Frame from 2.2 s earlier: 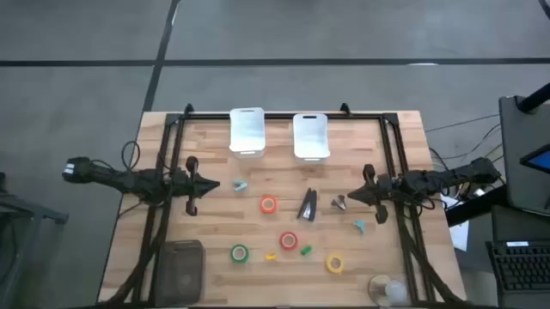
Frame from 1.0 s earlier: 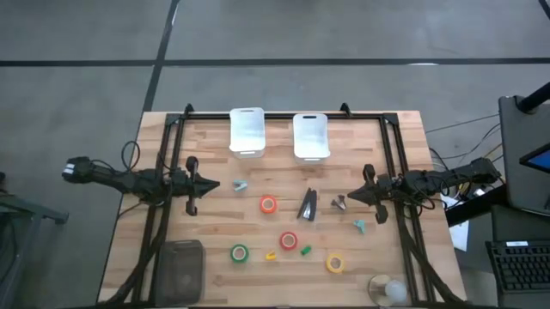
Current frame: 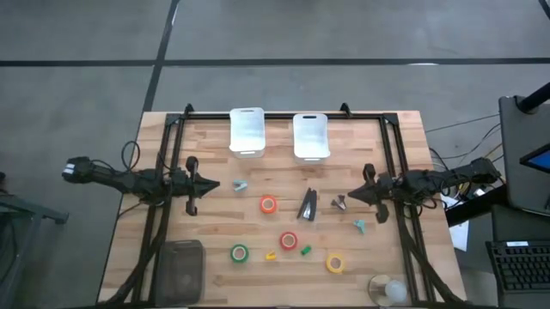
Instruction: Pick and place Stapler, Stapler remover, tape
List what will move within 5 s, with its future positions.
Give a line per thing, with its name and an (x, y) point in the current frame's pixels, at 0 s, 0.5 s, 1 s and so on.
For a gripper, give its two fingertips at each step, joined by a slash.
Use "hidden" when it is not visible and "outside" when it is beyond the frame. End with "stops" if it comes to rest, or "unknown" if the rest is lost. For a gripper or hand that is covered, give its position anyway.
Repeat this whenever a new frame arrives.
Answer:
black stapler: (308, 205) (308, 205) (308, 205) (308, 205) (308, 205) (308, 205) (308, 205) hidden hidden hidden (309, 136)
robot's right gripper: (348, 195)/(348, 195) (353, 194)/(353, 194) (338, 201)/(338, 199) (318, 208)/(317, 198) (303, 215)/(299, 205) (300, 218)/(295, 210) (301, 213)/(298, 208) (303, 210)/(302, 209) (295, 198)/(295, 197) (294, 157)/(294, 156) (306, 121)/(307, 120)

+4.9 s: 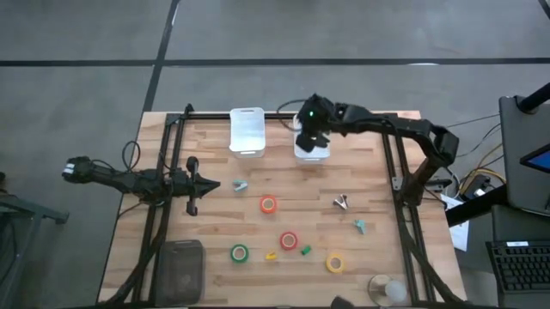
robot's right gripper: (303, 126)/(304, 125) (306, 120)/(307, 119) (306, 123)/(307, 121) (307, 126)/(309, 124) (308, 122)/(312, 118) (300, 147)/(303, 141) (296, 190)/(295, 184) (309, 229)/(307, 222) (310, 251)/(305, 238) (310, 255)/(305, 242) (307, 257)/(303, 247)

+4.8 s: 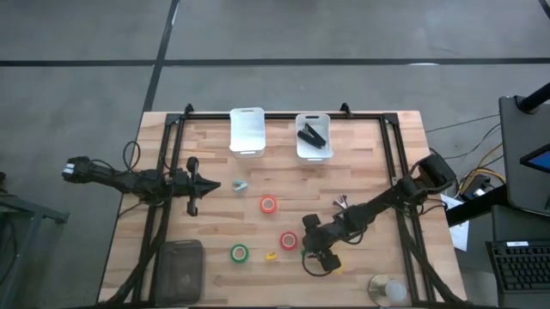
small green stapler: (306, 251) (306, 251) (305, 245) (302, 193) (302, 149) (308, 131) (314, 129) (316, 130) stops
robot's right gripper: (308, 257)/(304, 246) (307, 255)/(304, 248) (304, 247)/(303, 243) (298, 202)/(298, 199) (302, 147)/(304, 144) (308, 135)/(310, 133) (315, 129)/(318, 127) (318, 129)/(322, 125) (316, 130)/(323, 125) (299, 148)/(303, 140) (284, 233)/(281, 222)

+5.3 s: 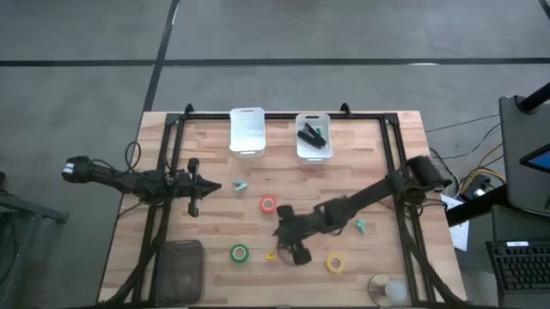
small yellow stapler: (271, 257) (271, 257) (271, 257) (271, 257) (270, 253) hidden hidden hidden (309, 140) (310, 144) hidden
robot's right gripper: (277, 248)/(273, 237) (274, 262)/(270, 252) (275, 261)/(271, 250) (273, 259)/(271, 252) (273, 257)/(271, 254) (274, 236)/(273, 233) (285, 180)/(286, 177) (307, 140)/(309, 137) (312, 141)/(314, 139) (311, 149)/(313, 147) (310, 150)/(313, 146)

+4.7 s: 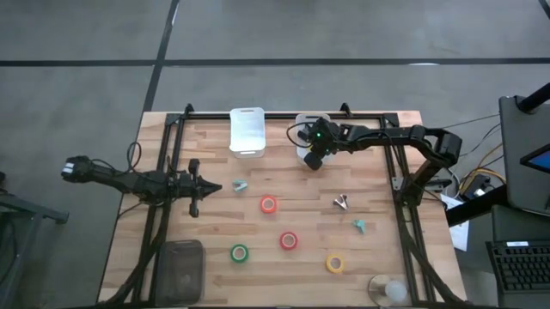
yellow tape roll: (335, 263) (335, 263) (335, 263) (335, 263) (335, 263) (335, 263) (335, 263) (334, 261) (330, 258) (326, 255) (302, 231)
robot's right gripper: (311, 149)/(313, 147) (310, 151)/(314, 145) (307, 148)/(312, 141) (290, 176)/(292, 166) (298, 214)/(297, 203) (331, 240)/(329, 231) (335, 257)/(333, 246) (336, 260)/(333, 249) (336, 259)/(335, 250) (330, 251)/(330, 249) (298, 226)/(298, 223)

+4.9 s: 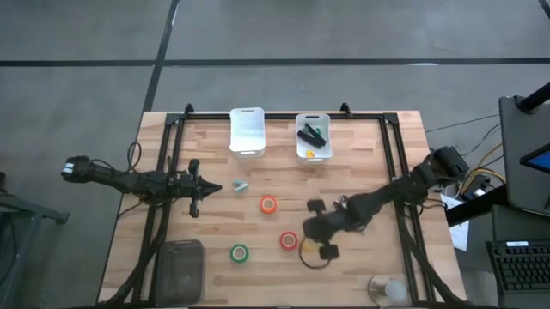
yellow tape roll: (310, 243) (269, 185) (261, 149) (255, 131) (252, 133) (248, 134) stops
robot's right gripper: (307, 237)/(306, 234) (272, 180)/(273, 178) (259, 138)/(260, 136) (256, 130)/(257, 127) (255, 136)/(257, 131) (257, 150)/(259, 141) (274, 203)/(271, 194) (287, 236)/(283, 228) (286, 237)/(282, 229) (287, 236)/(285, 231) (283, 231)/(282, 229)

